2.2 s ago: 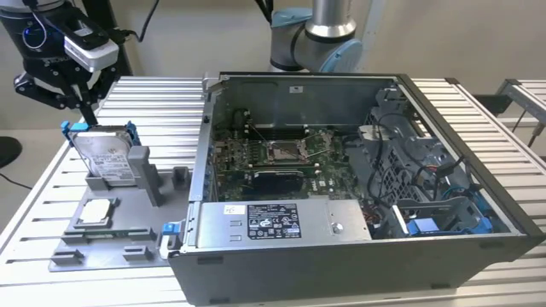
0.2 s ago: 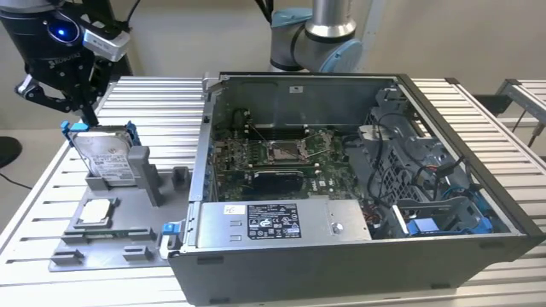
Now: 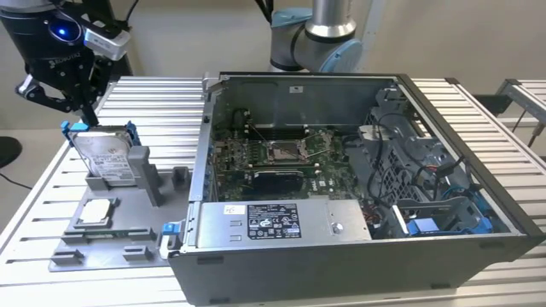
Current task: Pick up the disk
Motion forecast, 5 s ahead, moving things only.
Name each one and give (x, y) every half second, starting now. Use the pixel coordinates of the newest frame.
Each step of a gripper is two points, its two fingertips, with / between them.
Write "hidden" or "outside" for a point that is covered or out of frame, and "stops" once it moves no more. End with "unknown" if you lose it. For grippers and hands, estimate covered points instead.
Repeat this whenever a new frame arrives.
gripper: (94, 124)/(94, 124) (94, 124)/(94, 124) (94, 124)/(94, 124) (94, 124)/(94, 124) (94, 124)/(94, 124) (94, 125)/(94, 125) (93, 125)/(93, 125) (93, 125)/(93, 125) (91, 124)/(91, 124) (85, 124)/(85, 124) (83, 124)/(83, 124)

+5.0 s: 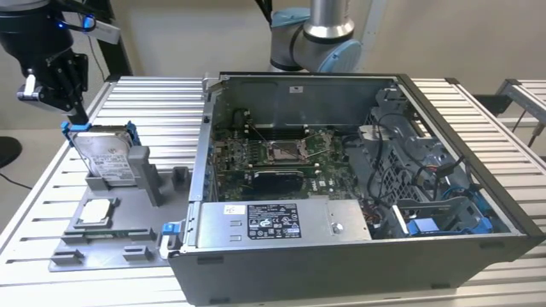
gripper: (83, 124)/(83, 124) (81, 124)/(81, 124) (81, 124)/(81, 124) (89, 101)/(64, 135) (89, 101)/(64, 135) (90, 101)/(66, 136) (89, 104)/(67, 139) (90, 107)/(68, 142) (92, 110)/(72, 145) (93, 111)/(74, 145) (94, 111)/(77, 146)

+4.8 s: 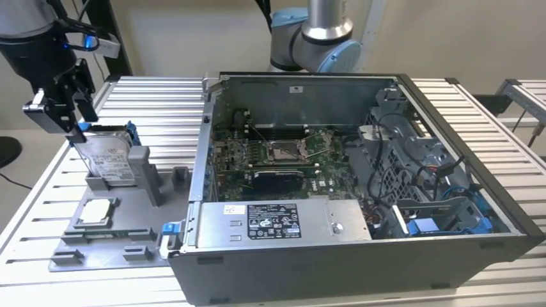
gripper: (94, 111)/(76, 146) (95, 112)/(79, 147) (97, 115)/(81, 150) (98, 119)/(83, 154) (100, 123)/(85, 158) (102, 127)/(87, 162) (102, 128)/(88, 163) (103, 128)/(88, 163) (103, 128)/(88, 163) (103, 128)/(88, 163) (99, 150)/(99, 150)

